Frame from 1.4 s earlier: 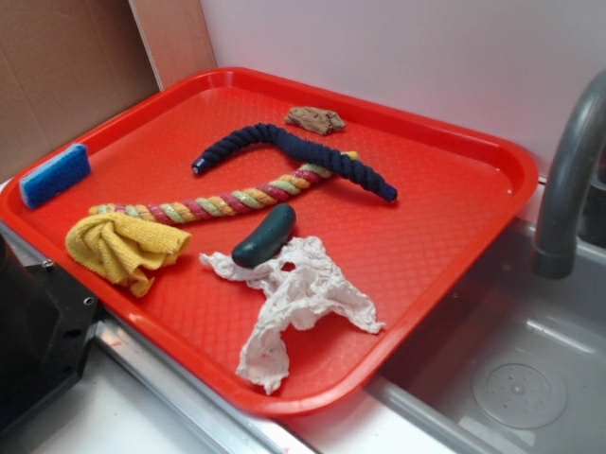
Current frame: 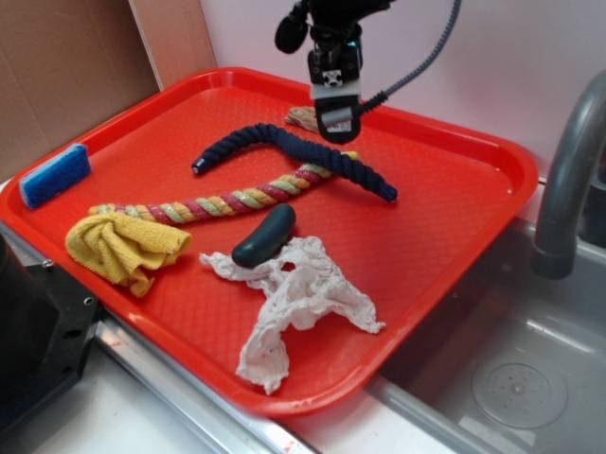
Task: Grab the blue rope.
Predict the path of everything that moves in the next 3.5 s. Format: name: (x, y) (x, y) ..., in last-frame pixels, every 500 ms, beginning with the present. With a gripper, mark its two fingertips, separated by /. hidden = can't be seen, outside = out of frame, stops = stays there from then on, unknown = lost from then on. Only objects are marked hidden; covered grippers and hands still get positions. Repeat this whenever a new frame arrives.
robot's right gripper: (349, 73)/(352, 120) (352, 74)/(354, 121) (418, 128)/(398, 170) (413, 133)/(403, 172) (385, 79)/(375, 129) (368, 115)/(352, 163) (345, 153)/(328, 196) (344, 166)/(336, 190)

